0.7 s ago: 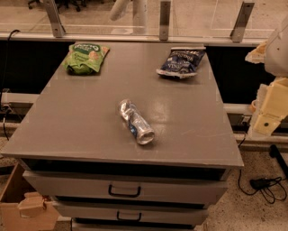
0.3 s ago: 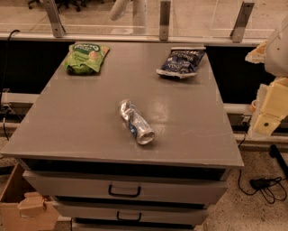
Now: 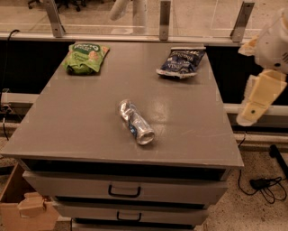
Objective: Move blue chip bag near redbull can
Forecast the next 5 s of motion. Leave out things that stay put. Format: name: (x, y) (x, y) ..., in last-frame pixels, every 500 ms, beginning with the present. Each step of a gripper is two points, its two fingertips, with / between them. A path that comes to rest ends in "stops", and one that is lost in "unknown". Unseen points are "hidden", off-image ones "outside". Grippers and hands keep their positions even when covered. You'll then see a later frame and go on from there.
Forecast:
blue chip bag: (182, 62) (182, 62) (182, 62) (182, 62) (182, 62) (181, 62) (180, 62) (180, 62) (183, 58) (185, 54) (180, 58)
robot gripper with yellow fingers: (242, 122)/(239, 51) (216, 93)/(226, 34) (204, 83)/(220, 30) (199, 83)/(217, 33) (187, 81)/(208, 40) (177, 78)/(199, 48) (176, 77)/(194, 54) (176, 74)/(185, 63) (181, 64)/(184, 60) (185, 55)/(188, 52) (180, 59)/(183, 55)

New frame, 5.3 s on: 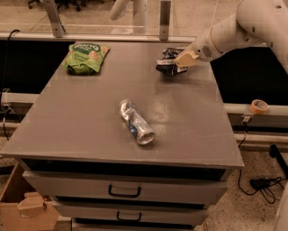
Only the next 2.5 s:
blue chip bag: (174, 61) (166, 71) (159, 82) (157, 89) (155, 88) (154, 86)
robot gripper with yellow fingers: (175, 62)/(177, 59) (167, 75)/(169, 70) (161, 89)/(163, 84) (158, 96)/(161, 91) (159, 103)/(161, 88) (159, 109)/(162, 84)

